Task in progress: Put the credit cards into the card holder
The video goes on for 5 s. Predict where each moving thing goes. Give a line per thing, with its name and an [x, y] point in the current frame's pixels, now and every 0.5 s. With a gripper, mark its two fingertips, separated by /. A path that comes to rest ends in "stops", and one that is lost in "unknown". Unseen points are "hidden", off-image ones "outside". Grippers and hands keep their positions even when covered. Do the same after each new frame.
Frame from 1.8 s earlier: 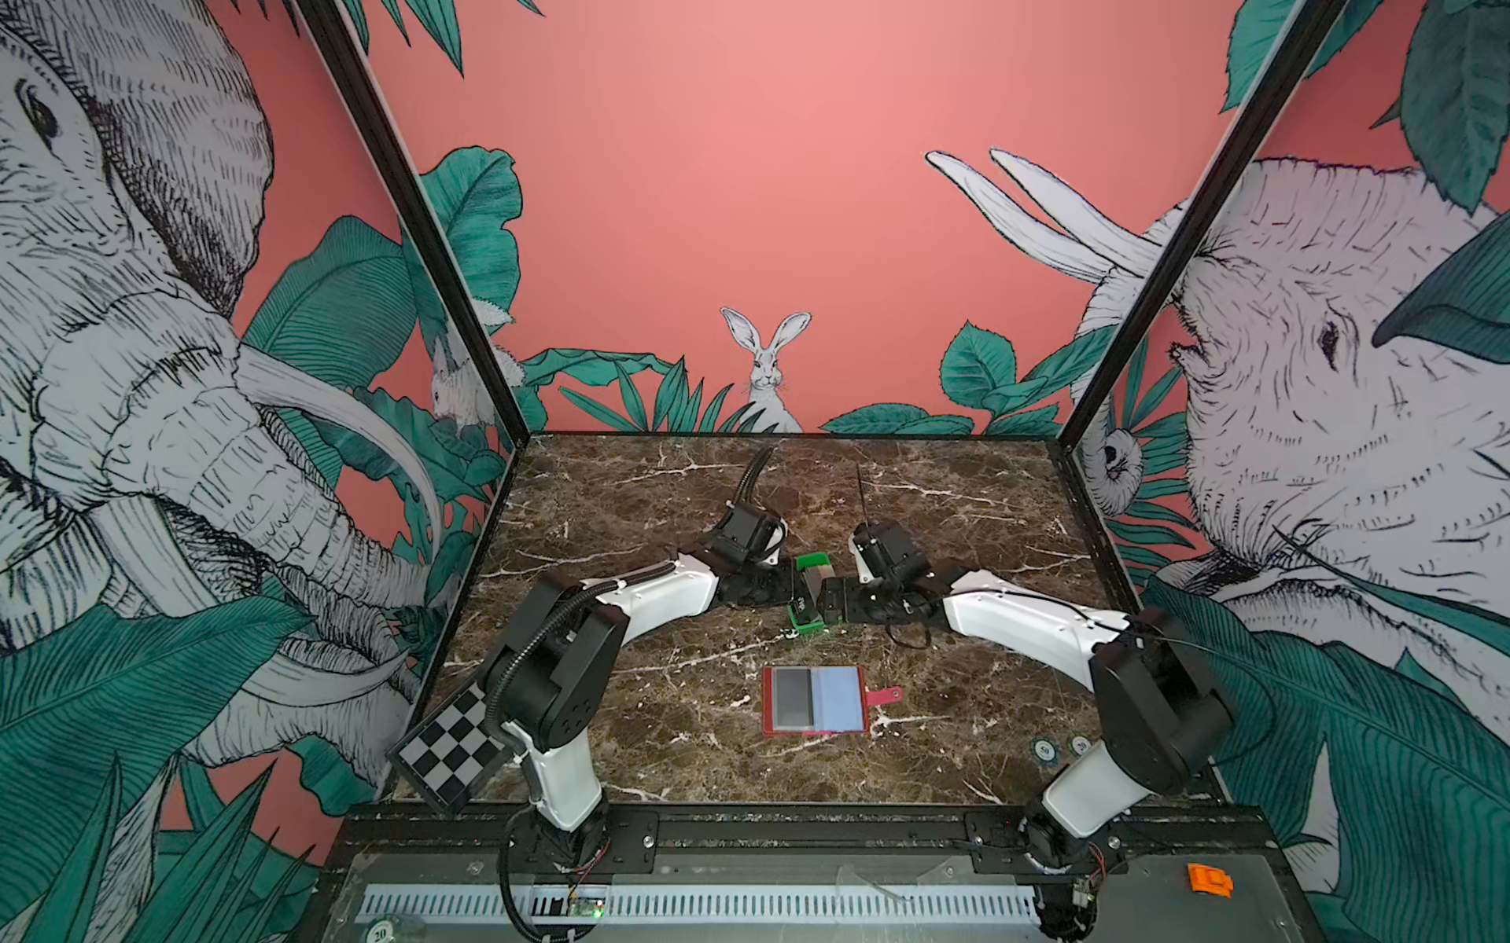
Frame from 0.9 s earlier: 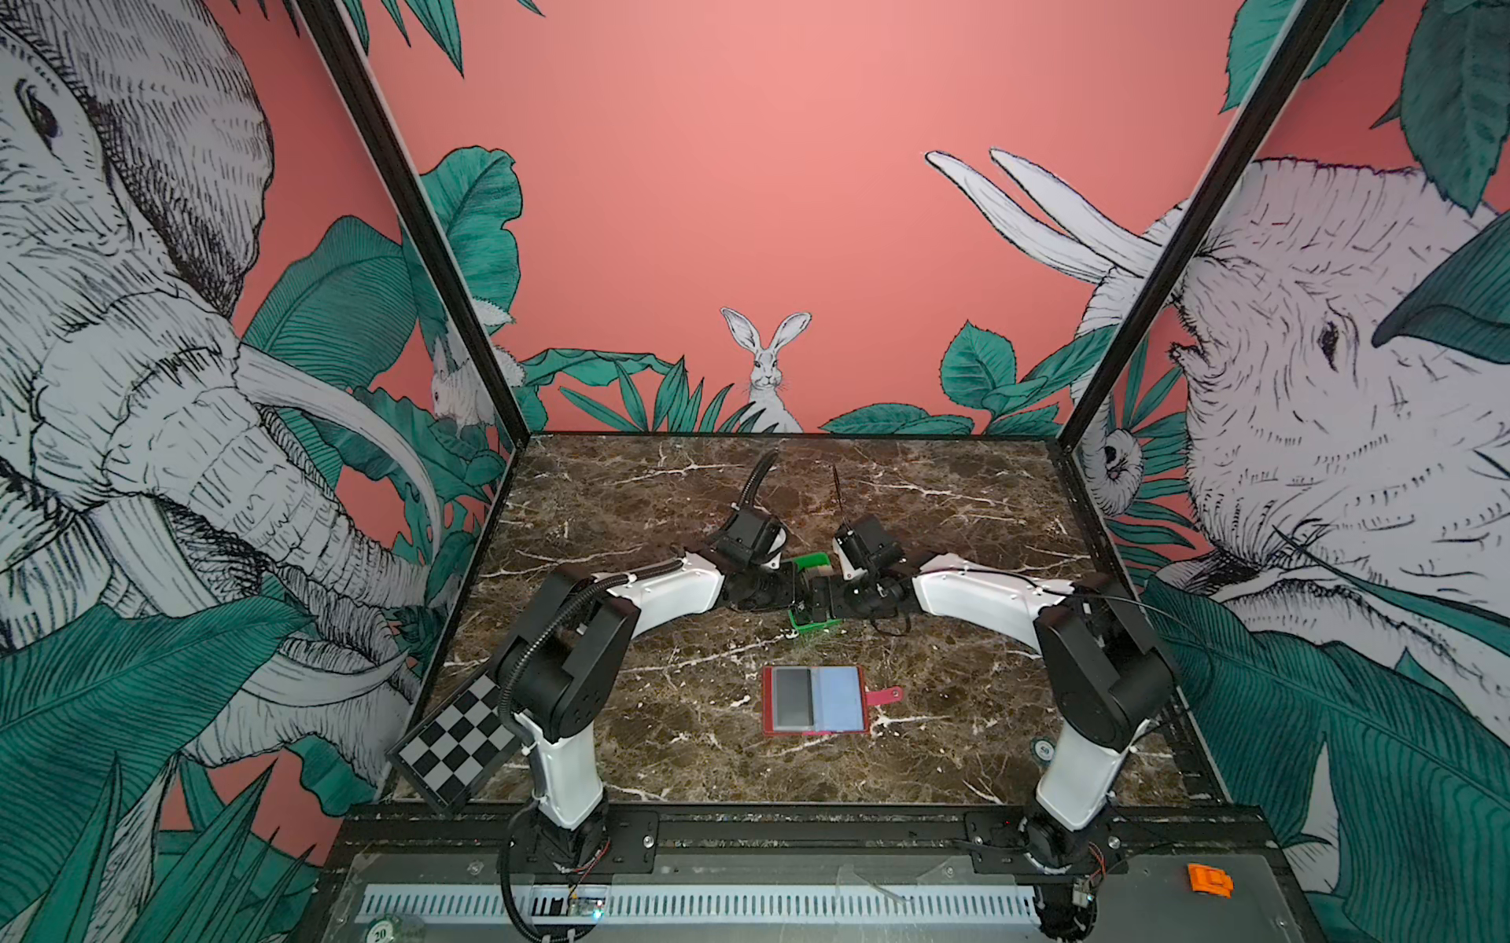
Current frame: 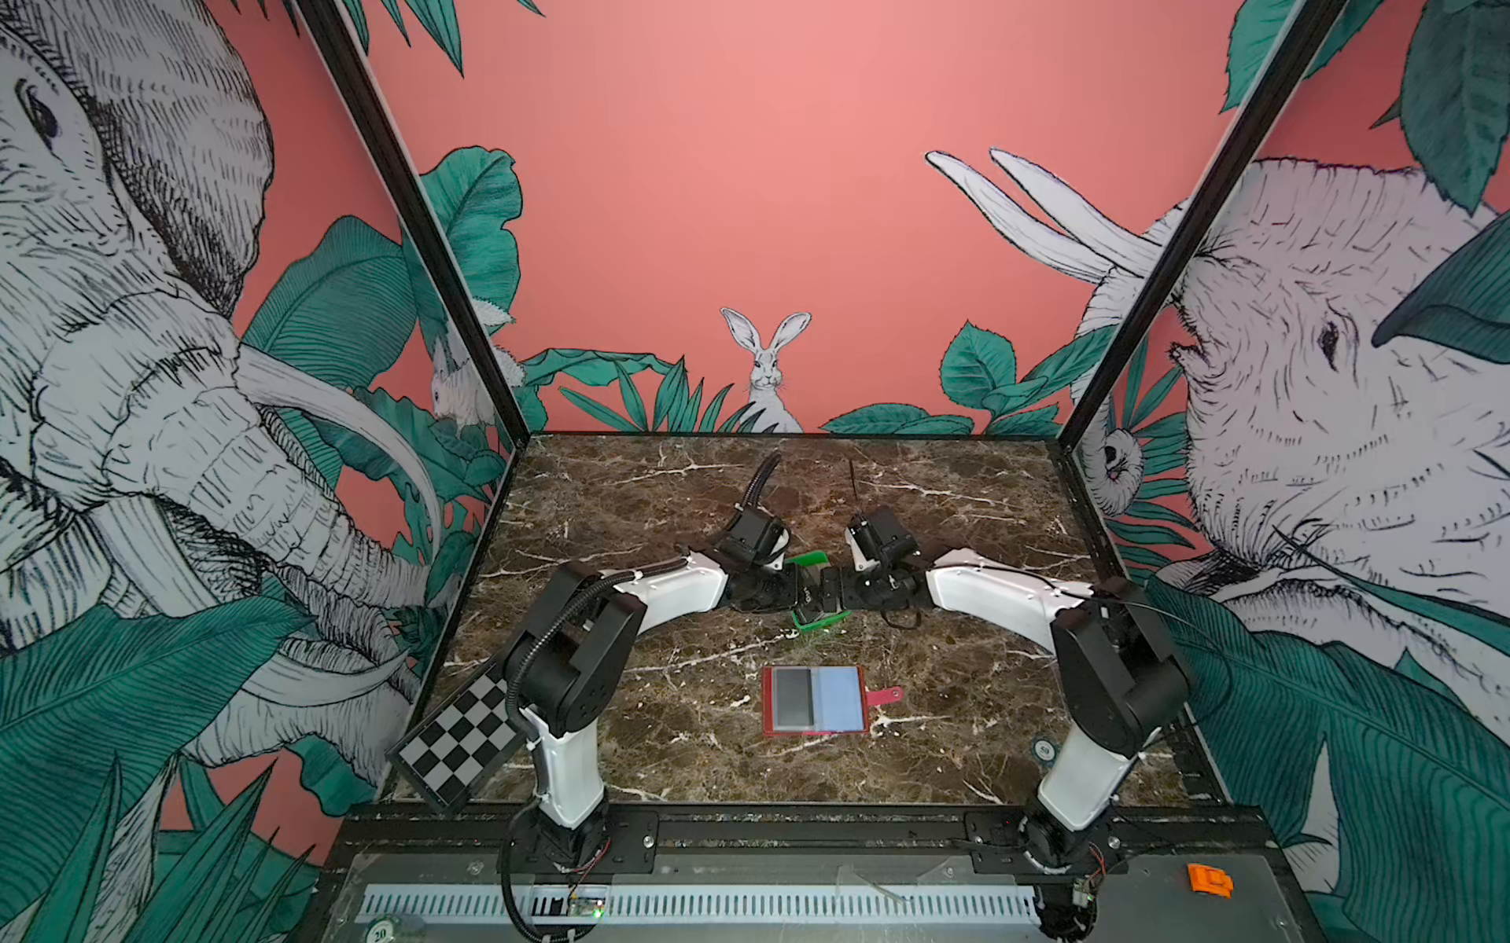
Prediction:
black VIP credit card: [819, 589] [833, 582] [827, 584] [824, 585] [836, 588] [851, 593] [862, 597] [852, 601] [840, 597] [839, 603] [838, 611]
robot's left gripper: [797, 597]/[803, 597] [801, 598]/[807, 597] [802, 598]/[807, 597] [802, 597]/[808, 596] [793, 600]/[807, 598] [791, 597]/[804, 597] [802, 619]/[813, 618] [824, 627]/[831, 627] [831, 613]/[836, 611] [836, 599]/[837, 599] [831, 611]/[831, 611]
robot's right gripper: [820, 596]/[870, 595] [824, 586]/[861, 586] [819, 595]/[833, 596] [820, 600]/[821, 600] [830, 597]/[831, 597] [858, 594]/[859, 594] [876, 620]/[877, 621] [868, 622]/[869, 622] [859, 620]/[859, 621] [857, 623]/[858, 624] [859, 638]/[861, 639]

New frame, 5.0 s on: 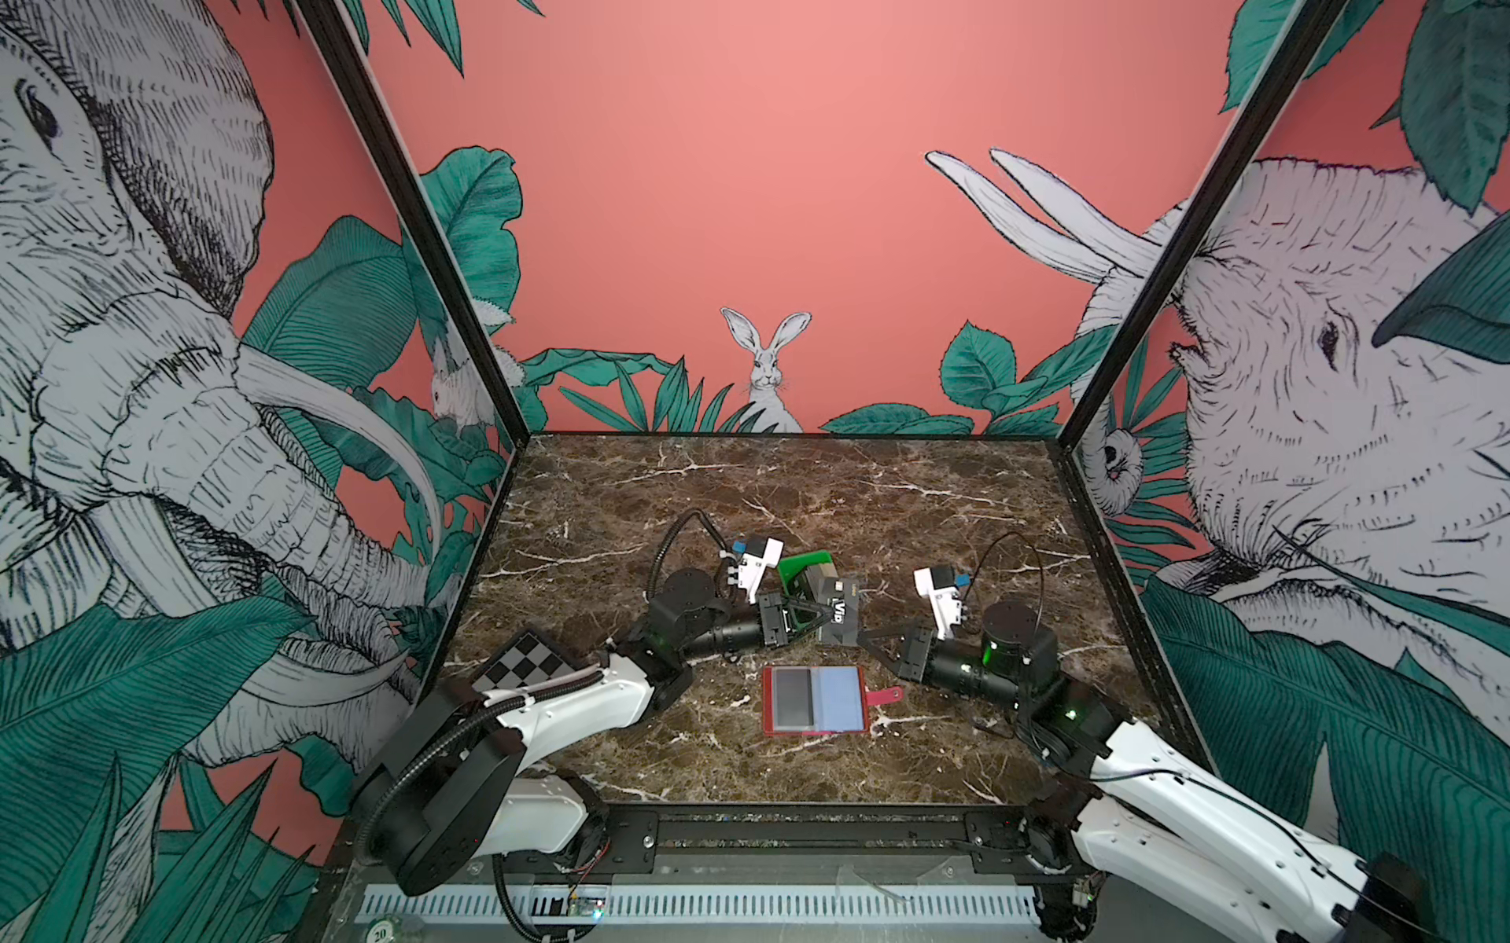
black VIP credit card: [838, 611] [817, 655] [803, 685] [799, 692] [801, 695] [803, 695] [804, 695] stops
robot's left gripper: [831, 611]/[831, 611] [817, 666]/[817, 666] [800, 680]/[800, 680] [798, 692]/[798, 692] stops
robot's right gripper: [859, 638]/[861, 639] [867, 681]/[876, 683] [862, 706]/[873, 707] [861, 716]/[871, 716] stops

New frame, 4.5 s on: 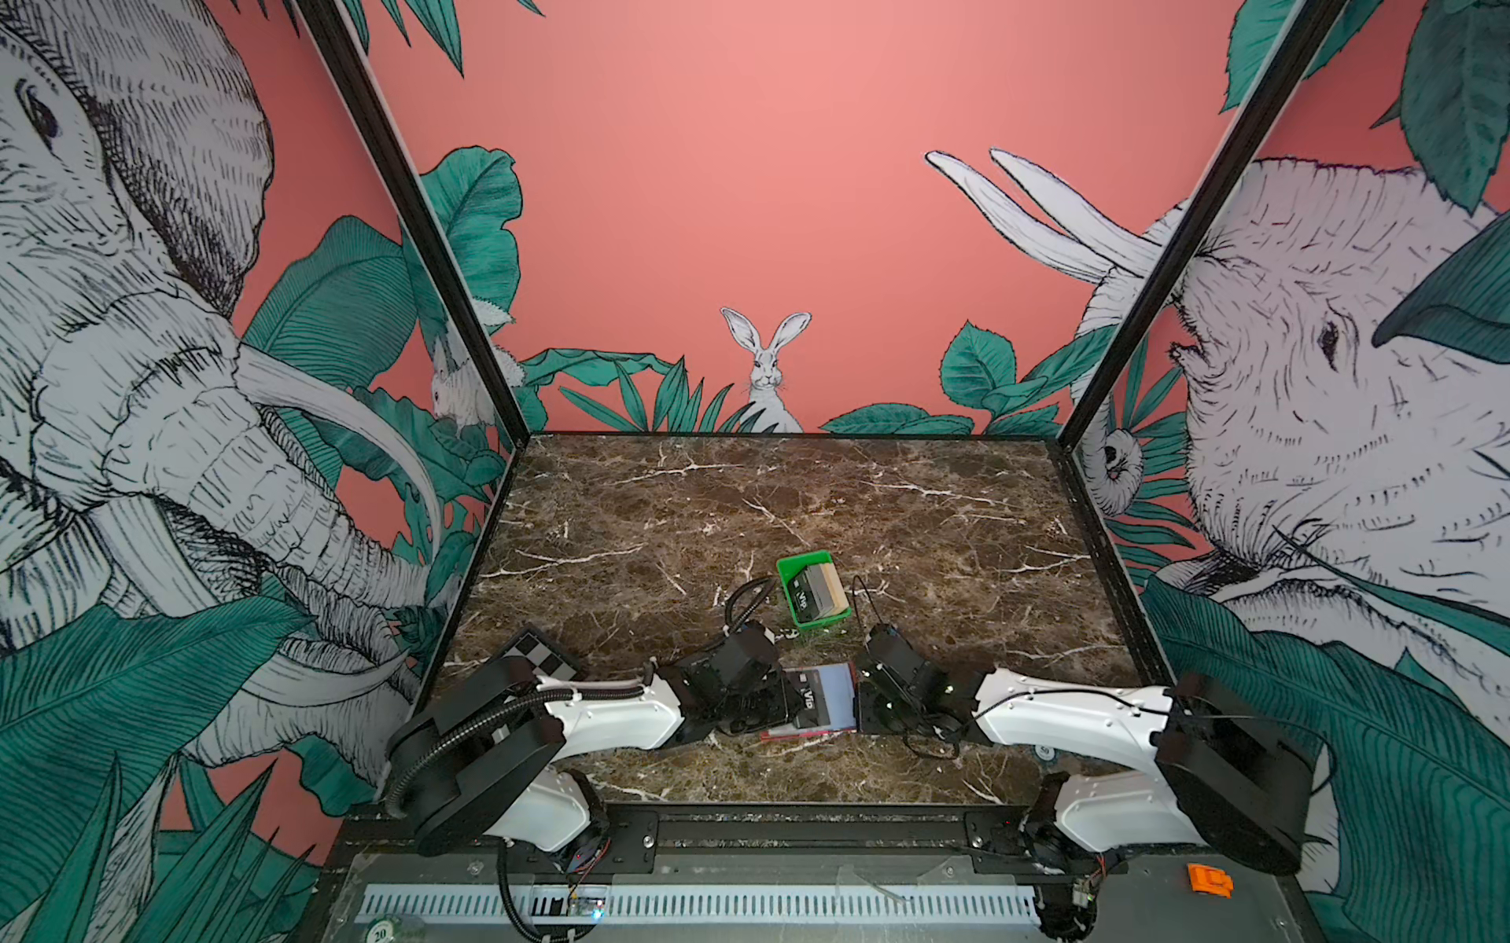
robot's left gripper: [791, 705]/[802, 702] [800, 701]/[808, 699] [811, 702]/[819, 700] [807, 703]/[818, 700] [761, 702]/[780, 697] [752, 714]/[774, 710] [763, 712]/[783, 706] [805, 693]/[828, 690] [831, 701]/[849, 699] [835, 710]/[844, 710] [840, 711]/[846, 711]

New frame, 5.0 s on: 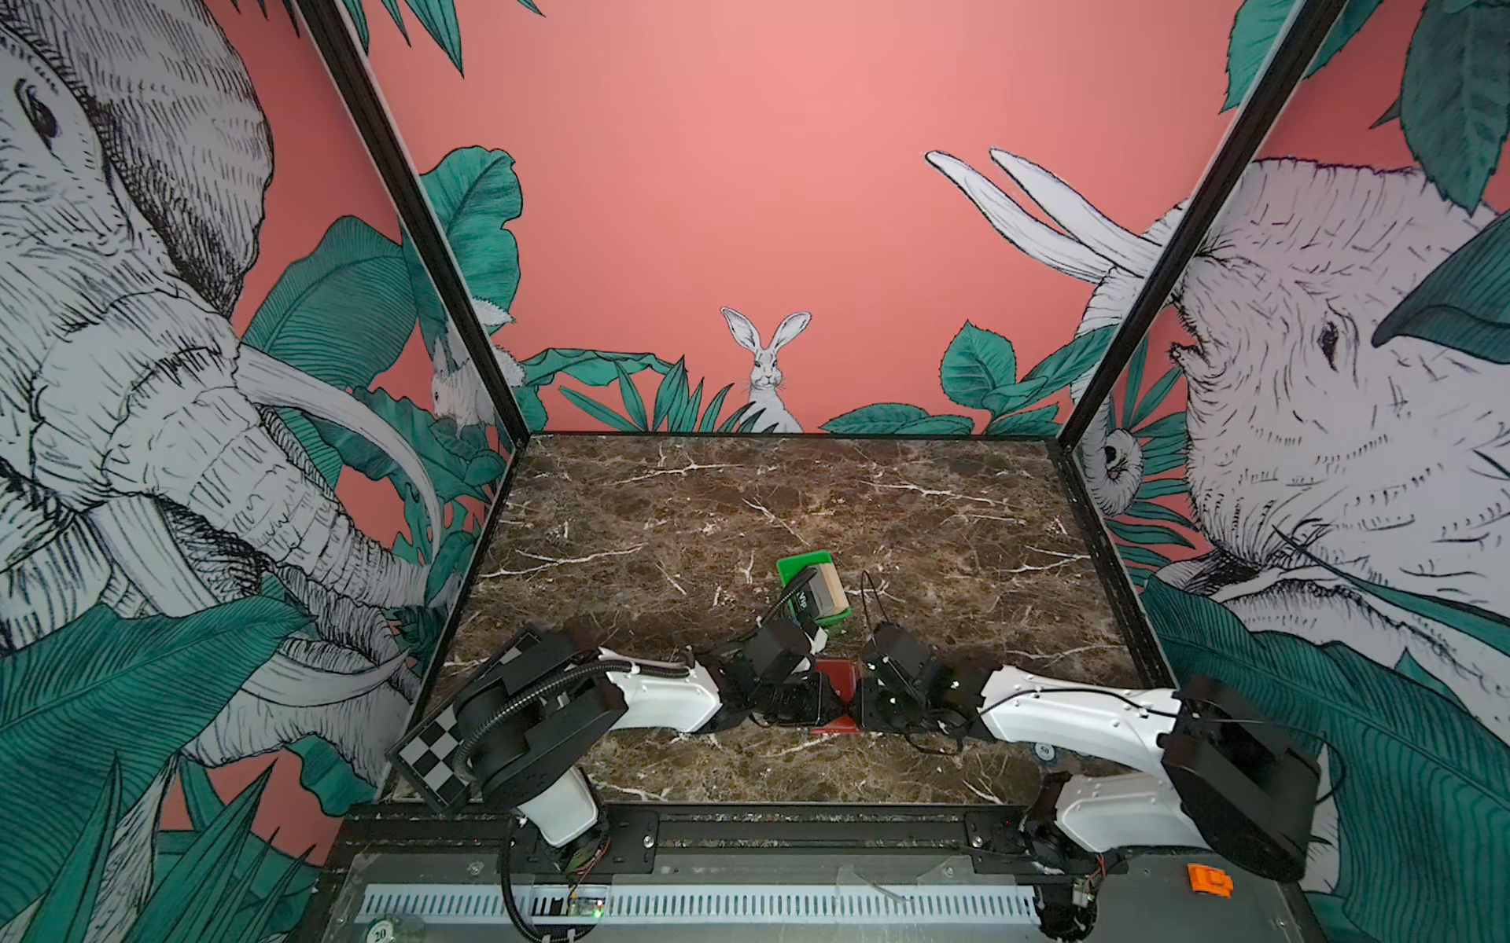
robot's left gripper: [840, 711]/[846, 711] [817, 691]/[827, 691] [802, 694]/[817, 694] [813, 700]/[825, 700] [818, 702]/[829, 702] [820, 702]/[830, 702] stops
robot's right gripper: [848, 711]/[867, 714] [848, 709]/[856, 710] [850, 709]/[855, 710] [854, 711]/[863, 713] [880, 691]/[892, 693] [899, 698]/[909, 701] [898, 699]/[902, 700] [892, 699]/[894, 699] [870, 696]/[872, 697] [854, 697]/[855, 697] [853, 704]/[854, 704]

